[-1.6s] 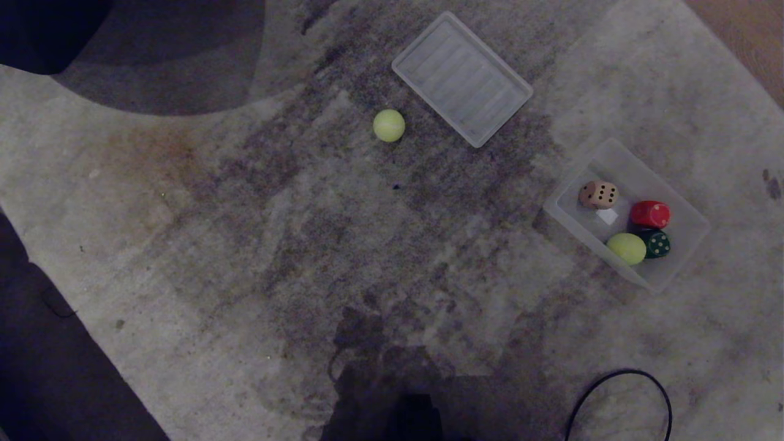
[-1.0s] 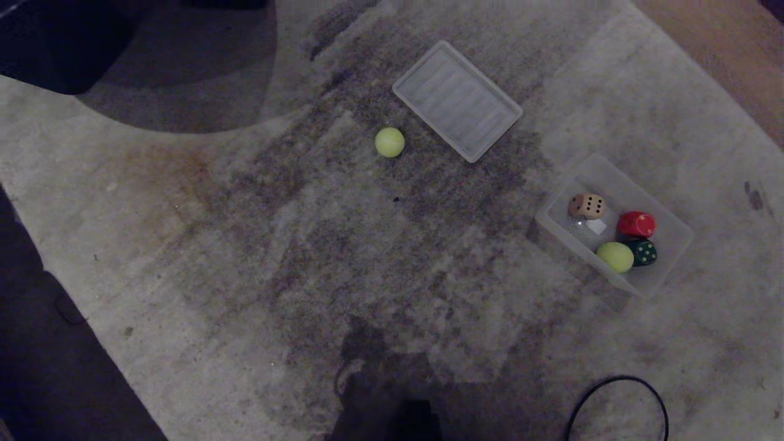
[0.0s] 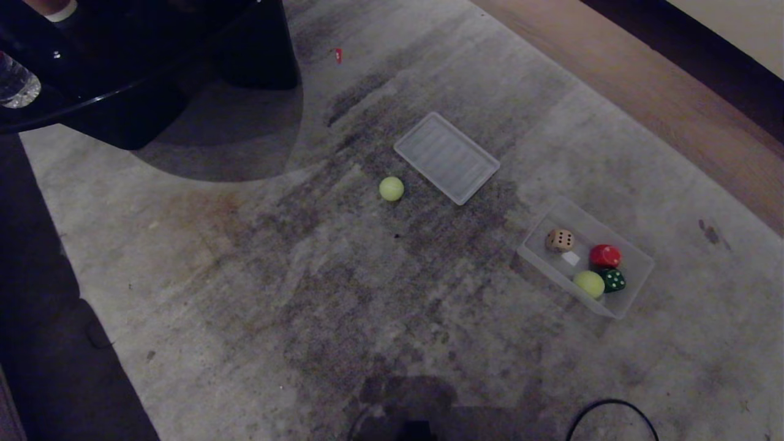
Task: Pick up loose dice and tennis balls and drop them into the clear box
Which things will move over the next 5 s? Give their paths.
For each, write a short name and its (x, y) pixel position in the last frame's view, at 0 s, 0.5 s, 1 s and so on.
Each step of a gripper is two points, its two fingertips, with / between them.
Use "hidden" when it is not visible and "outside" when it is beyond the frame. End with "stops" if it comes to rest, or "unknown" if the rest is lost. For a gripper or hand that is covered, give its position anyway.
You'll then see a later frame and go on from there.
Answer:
yellow-green tennis ball: (391, 189) (392, 209) (393, 230) (393, 250) (394, 270) (394, 289) (395, 306) (403, 317) (422, 320) (436, 318) (451, 316)

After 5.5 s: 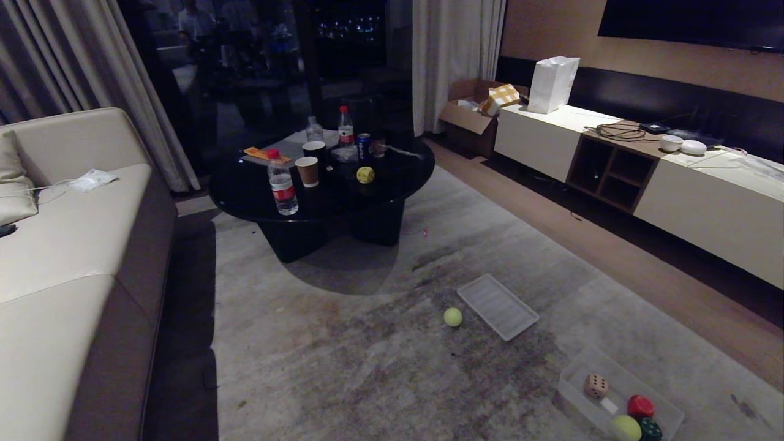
yellow-green tennis ball: (453, 316) (453, 316) (491, 325) (536, 338) (566, 357) (573, 372) (587, 399) (605, 430) hidden (573, 430) (541, 417)

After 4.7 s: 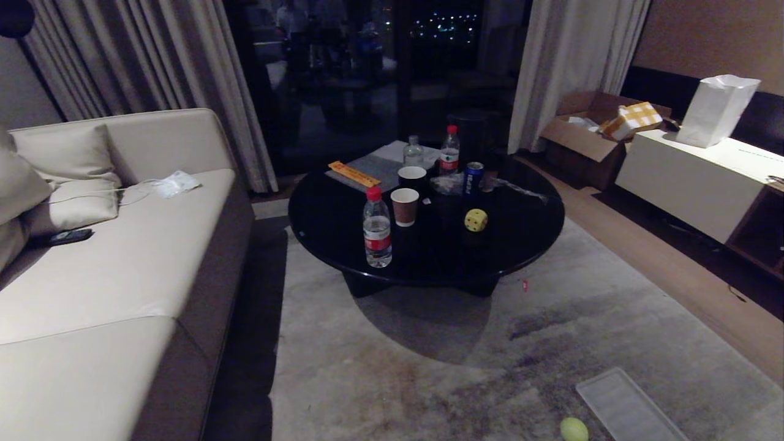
yellow-green tennis ball: (573, 430) (514, 406) (454, 383) (448, 375) (448, 358) (448, 340) (450, 324) (452, 308) (453, 292) (456, 277) (460, 262)

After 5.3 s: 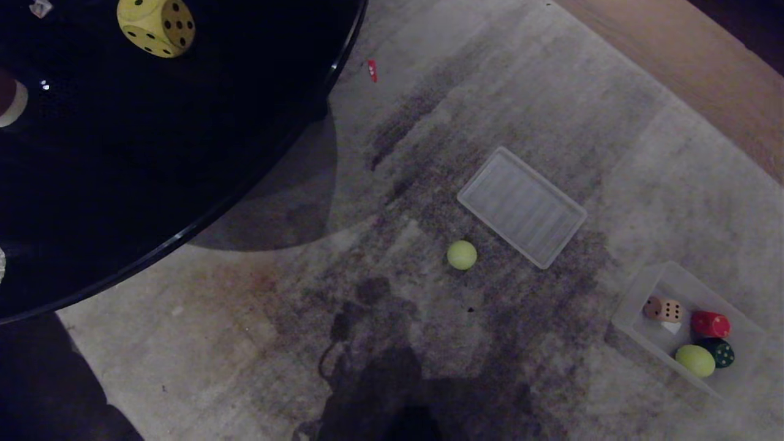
yellow-green tennis ball: (462, 255) (466, 240) (472, 229) (478, 219) stops
black robot gripper: outside outside outside outside outside outside (643, 285)/(673, 289) (542, 243)/(578, 247) (500, 245)/(539, 246) (483, 243)/(522, 242) (469, 239)/(507, 233)

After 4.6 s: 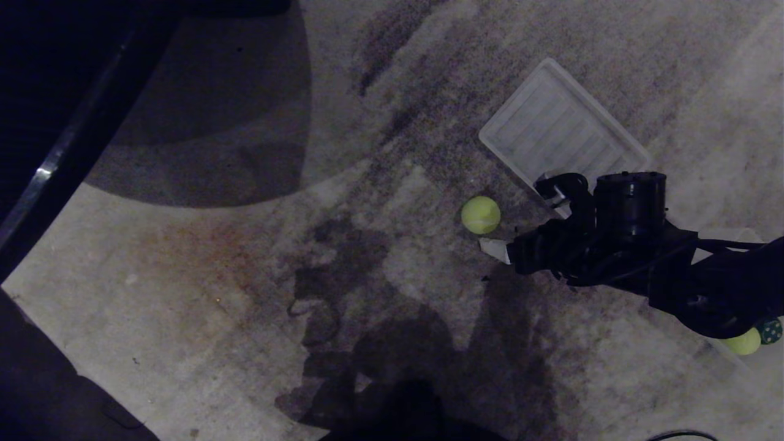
yellow-green tennis ball: (480, 216) (480, 216) (480, 216) (480, 216) (489, 214) (537, 244) hidden hidden hidden hidden hidden
black robot gripper: (480, 243)/(519, 241) (466, 238)/(504, 231) (460, 229)/(496, 219) (459, 218)/(493, 209) (466, 214)/(497, 208) (510, 243)/(544, 242) outside outside outside outside outside

